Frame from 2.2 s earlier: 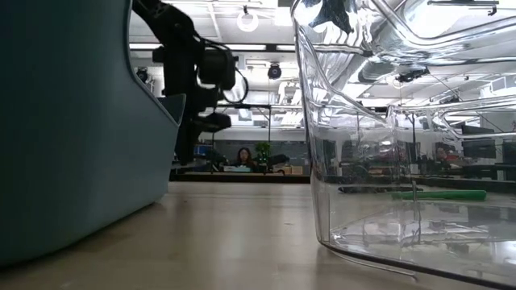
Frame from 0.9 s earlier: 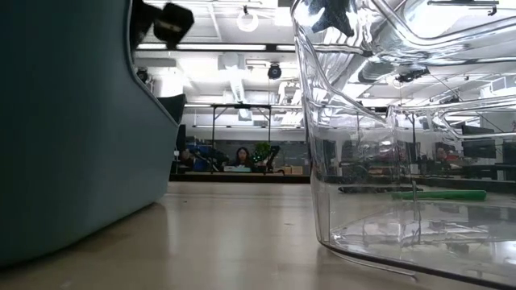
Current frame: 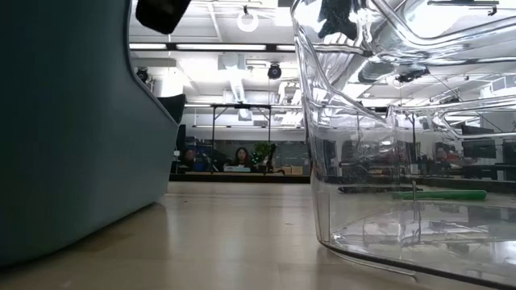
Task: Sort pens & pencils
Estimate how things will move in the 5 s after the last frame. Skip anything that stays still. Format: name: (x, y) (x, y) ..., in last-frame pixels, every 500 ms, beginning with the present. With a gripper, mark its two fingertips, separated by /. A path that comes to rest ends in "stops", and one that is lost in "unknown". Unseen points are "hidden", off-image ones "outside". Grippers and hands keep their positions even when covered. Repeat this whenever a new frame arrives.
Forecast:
robot's left gripper: (77, 29)/(72, 27) (79, 44)/(59, 37) (165, 15)/(146, 8) (148, 74)/(135, 71) (124, 135)/(109, 134) (120, 153)/(112, 153) (121, 161)/(113, 161) (128, 166)/(120, 166) (124, 176)/(118, 176) (120, 181)/(114, 181) (123, 183)/(117, 183)

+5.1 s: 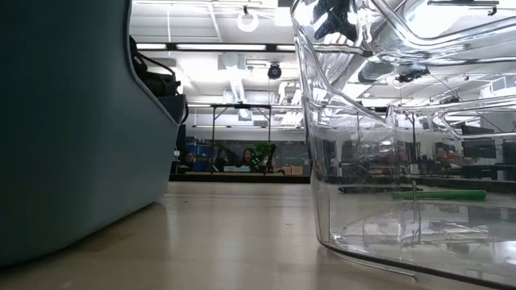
black pencil: hidden hidden hidden hidden (209, 81) (240, 22) (252, 2) hidden hidden hidden hidden
robot's left gripper: (124, 183)/(118, 183) (144, 173)/(142, 173) (141, 172)/(140, 172) (172, 137)/(171, 137) (205, 77)/(204, 77) (244, 11)/(243, 10) outside outside outside outside outside
robot's right gripper: (304, 29)/(309, 41) (304, 29)/(309, 41) (304, 29)/(309, 41) (304, 29)/(309, 41) (301, 26)/(304, 37) (288, 1)/(290, 14) outside outside outside outside outside

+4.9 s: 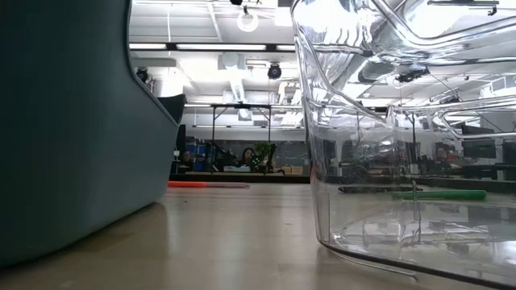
black pencil: hidden hidden hidden hidden hidden hidden (476, 4) (476, 5) (466, 142) (473, 233) (491, 248)
robot's right gripper: outside outside outside outside outside outside outside (463, 3)/(463, 3) outside/(463, 6) outside (302, 4)/(301, 12)

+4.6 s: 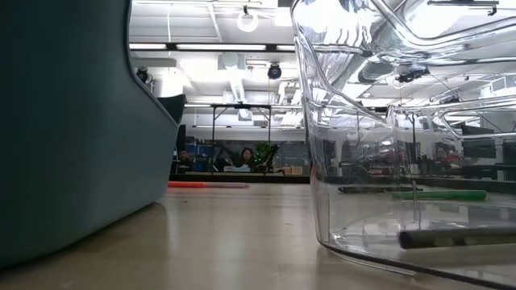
black pencil: (480, 237) (493, 251) stops
robot's left gripper: outside outside (200, 51)/(199, 49) (193, 91)/(192, 88) (190, 97)/(189, 95) (190, 97)/(189, 94) (190, 97)/(189, 94) (191, 97)/(190, 94) (191, 97)/(190, 94) (190, 93)/(189, 90) (201, 28)/(199, 23)
robot's right gripper: outside (312, 24)/(311, 32) (347, 81)/(345, 88) (369, 116)/(369, 123) (388, 166)/(388, 169) (388, 172)/(387, 174) (395, 172)/(394, 175) (396, 170)/(394, 173) (366, 151)/(365, 154) (303, 35)/(301, 44) outside/(344, 3)

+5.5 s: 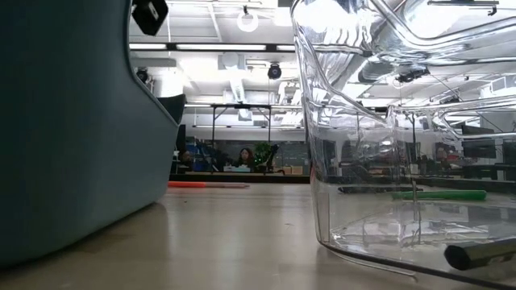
robot's right gripper: outside outside outside outside outside/(489, 11) outside/(481, 29) outside/(479, 30) (501, 7)/(455, 30) (492, 48)/(449, 65) (451, 38)/(422, 51) (446, 70)/(423, 80)

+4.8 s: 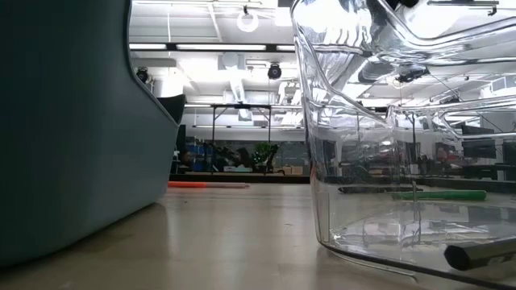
black pencil: (495, 252) (495, 252) (495, 252) (495, 252) (495, 252) (495, 252) (496, 253) (498, 253) (496, 248) (476, 217) (464, 198)
clear plastic bin: (419, 141) (419, 141) (419, 141) (419, 141) (419, 141) (419, 141) (417, 141) (414, 142) (410, 142) (406, 142) (404, 142)
robot's right gripper: (407, 30)/(386, 42) (452, 40)/(434, 52) outside outside outside outside outside outside outside outside outside

